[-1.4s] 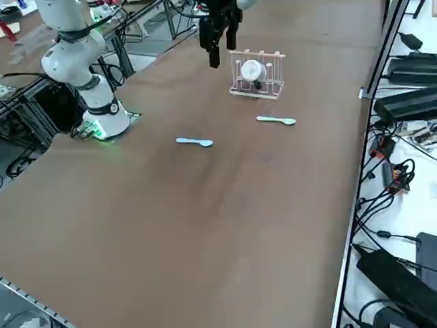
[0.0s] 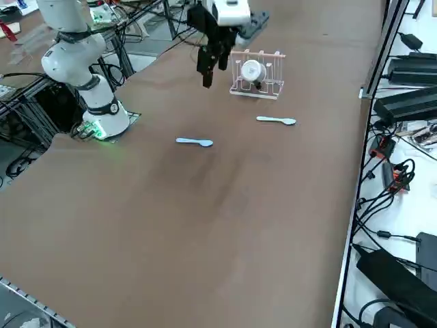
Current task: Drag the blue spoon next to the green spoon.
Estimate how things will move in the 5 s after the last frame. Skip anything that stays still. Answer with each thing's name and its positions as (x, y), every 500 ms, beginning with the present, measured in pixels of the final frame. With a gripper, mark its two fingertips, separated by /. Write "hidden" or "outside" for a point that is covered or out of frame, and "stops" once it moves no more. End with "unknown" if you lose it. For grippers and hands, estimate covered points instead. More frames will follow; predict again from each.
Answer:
blue spoon: (195, 142) (195, 142) (195, 142) (195, 142) (195, 142) (195, 142) (195, 142) (203, 139) (219, 133) (234, 127) (248, 127)
gripper: (207, 87)/(222, 70) (208, 115)/(222, 98) (201, 135)/(212, 119) (194, 145)/(205, 129) (190, 151)/(200, 136) (191, 150)/(199, 138) (195, 146)/(197, 142) (196, 145)/(197, 142) (206, 142)/(207, 140) (230, 131)/(232, 128) (260, 126)/(261, 124)

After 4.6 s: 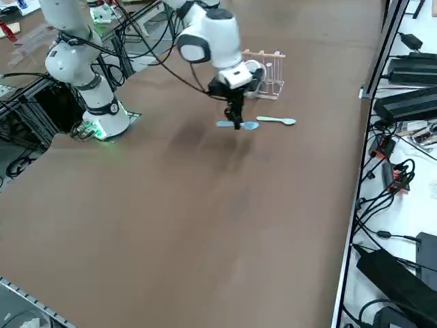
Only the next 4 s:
blue spoon: (238, 125) (252, 128) (265, 132) (272, 133) stops
gripper: (238, 128)/(239, 126) (266, 127)/(267, 125) (274, 134)/(275, 132) (272, 136)/(273, 134) (273, 136)/(277, 130) (285, 120)/(293, 106) (264, 82)/(279, 67) (222, 52)/(244, 36) (215, 59)/(237, 44)

